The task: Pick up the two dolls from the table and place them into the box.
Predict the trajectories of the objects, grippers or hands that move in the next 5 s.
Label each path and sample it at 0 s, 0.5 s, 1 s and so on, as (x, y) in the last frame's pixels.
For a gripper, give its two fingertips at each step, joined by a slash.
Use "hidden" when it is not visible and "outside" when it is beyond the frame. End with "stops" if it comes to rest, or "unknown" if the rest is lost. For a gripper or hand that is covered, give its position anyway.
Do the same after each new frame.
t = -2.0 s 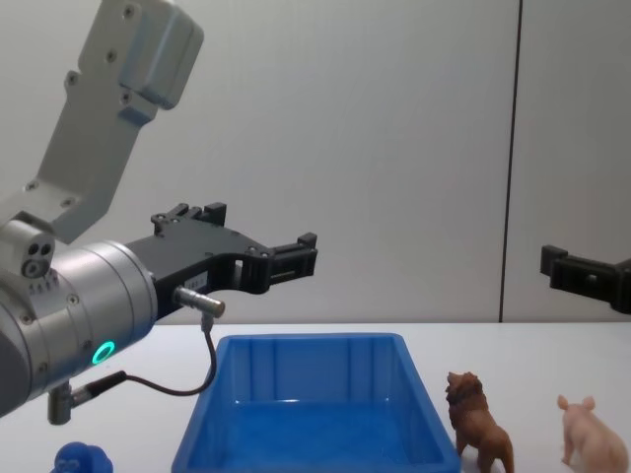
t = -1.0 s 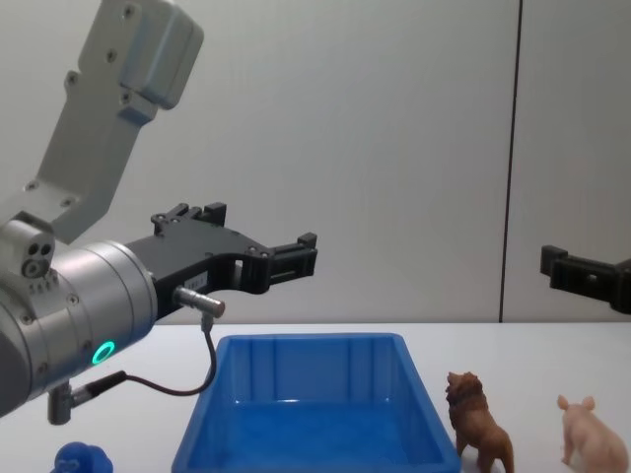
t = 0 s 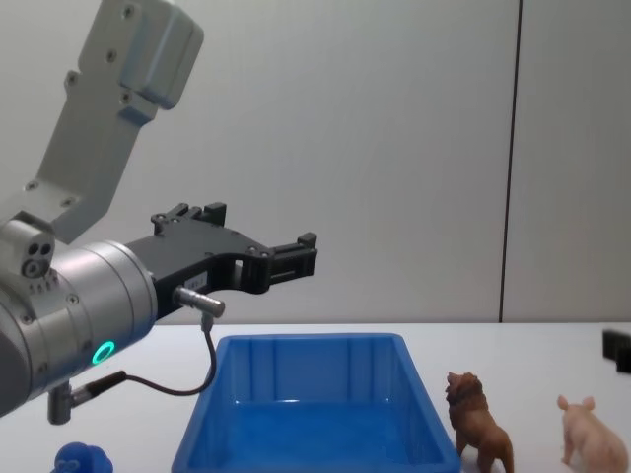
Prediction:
pink pig figurine: (594, 441) (594, 441) (592, 439) (587, 430) (581, 422) (536, 347) (443, 296) (350, 448) (350, 457) stops
right gripper: (610, 345)/(629, 324) (595, 411)/(629, 389) (582, 462)/(629, 440) (576, 453)/(618, 437) (571, 444)/(607, 434) (527, 371)/(563, 360) (435, 321)/(470, 309) (311, 329)/(372, 311) (315, 328)/(395, 305) (400, 350)/(483, 326) (465, 408)/(549, 381)

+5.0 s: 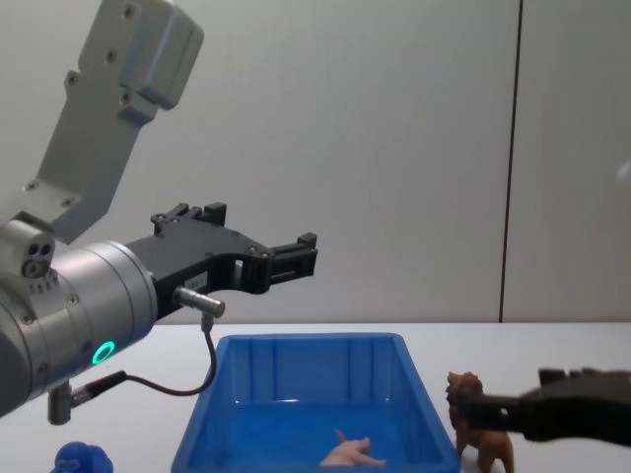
pink pig figurine: (350, 457) (350, 457) (350, 457) (350, 457) (350, 457) (347, 458) (331, 462) stops
brown lion figurine: (478, 424) (478, 424) (478, 424) (467, 410) (430, 344) (388, 310) (319, 404) (314, 410) stops
left gripper: (217, 215)/(309, 248) (217, 215)/(309, 248) (217, 215)/(309, 248) (217, 215)/(309, 248) (217, 215)/(309, 248) (217, 215)/(309, 248) (217, 215)/(309, 248) (217, 215)/(309, 248) (210, 217)/(302, 251) (134, 253)/(228, 292) (56, 331)/(152, 368)
right gripper: (465, 408)/(549, 381) (472, 443)/(555, 419) (465, 466)/(523, 445) (463, 445)/(498, 432) (431, 375)/(466, 362) (395, 323)/(436, 310) (343, 345)/(410, 328) (403, 355)/(482, 332) (483, 371)/(565, 347) (508, 374)/(590, 350) (514, 376)/(596, 351)

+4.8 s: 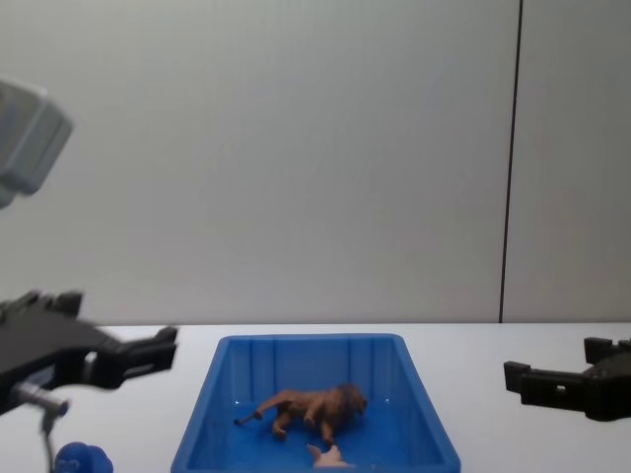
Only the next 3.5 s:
small blue toy: (83, 464) (83, 464) (83, 464) (85, 465) (84, 438) (115, 391) (202, 344) (253, 316)
left gripper: (72, 304)/(169, 342) (31, 372)/(128, 407) (25, 420)/(118, 454) (47, 450)/(112, 471) (57, 434)/(106, 450) (92, 383)/(143, 404) (180, 321)/(235, 349) (233, 285)/(290, 315)

